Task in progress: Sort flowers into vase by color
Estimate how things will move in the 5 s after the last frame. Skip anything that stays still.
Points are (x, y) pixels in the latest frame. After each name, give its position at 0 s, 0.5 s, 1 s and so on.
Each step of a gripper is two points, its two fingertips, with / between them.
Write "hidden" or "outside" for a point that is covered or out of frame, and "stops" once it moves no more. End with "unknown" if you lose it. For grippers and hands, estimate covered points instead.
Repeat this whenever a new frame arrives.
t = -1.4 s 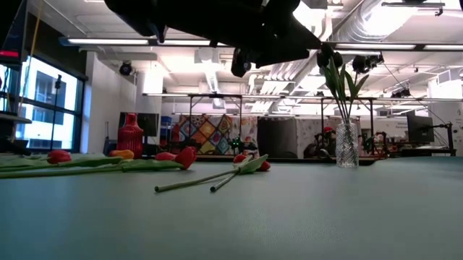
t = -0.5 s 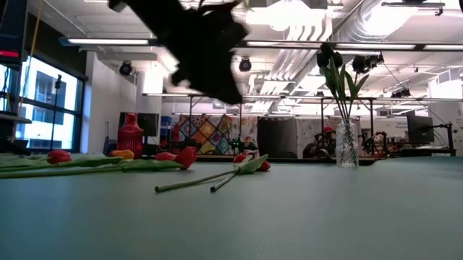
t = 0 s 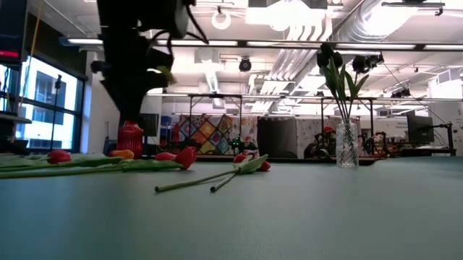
orange tulip: (69, 162) (73, 162) (77, 162) (79, 161) (85, 154) (128, 112) (216, 40) (301, 40) (340, 43) (342, 51) (346, 49)
robot's left gripper: (128, 118)/(134, 122) (71, 160)/(76, 166) (86, 148)/(92, 150) (102, 152)/(108, 154) (104, 167)/(105, 167) (164, 96)/(164, 96) outside outside outside outside outside

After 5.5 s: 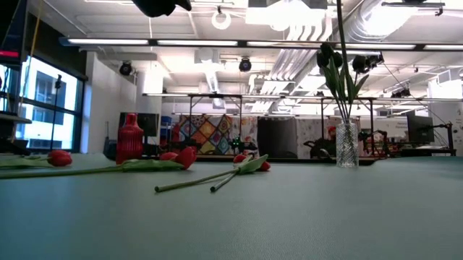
orange tulip: (343, 47) (339, 52) (334, 57) (329, 49) (323, 38) (305, 43) (312, 44) (320, 38) (321, 38) (319, 39) hidden

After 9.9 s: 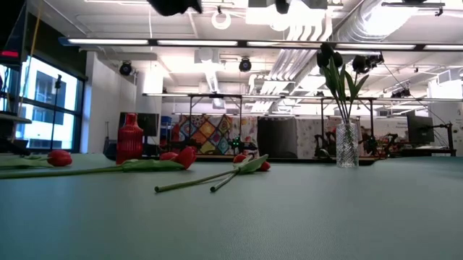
robot's left gripper: outside outside outside outside outside outside outside outside outside outside (270, 20)/(278, 12)

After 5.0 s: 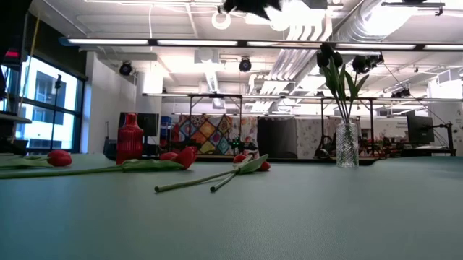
red tulip: (235, 171) (235, 171) (235, 171) (235, 171) (235, 171) (235, 171) (235, 171) (236, 171) (240, 162) (246, 113) (252, 64)
red tulip: (228, 173) (228, 173) (228, 173) (228, 173) (228, 173) (228, 173) (228, 173) (229, 173) (235, 173) (243, 172) (251, 172)
robot's left gripper: (270, 20)/(278, 12) (208, 55)/(214, 47) (202, 59)/(206, 47) (213, 64)/(220, 50) (221, 115)/(231, 107) (226, 145)/(235, 139) (236, 132)/(248, 124) (233, 156)/(246, 148) (243, 167)/(252, 162) (259, 130)/(259, 130) (259, 27)/(259, 27)
robot's right gripper: outside outside outside (275, 4)/(273, 7) (300, 0)/(299, 12) (301, 18)/(305, 25) outside outside/(321, 5) outside outside outside/(322, 2)

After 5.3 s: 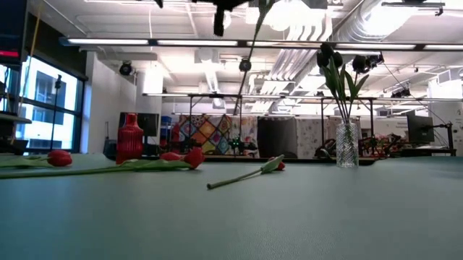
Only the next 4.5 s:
red tulip: (255, 35) (260, 39) (276, 39) (277, 40) hidden hidden hidden hidden hidden hidden
robot's left gripper: outside outside outside outside outside outside outside outside (263, 3)/outside (263, 2)/outside

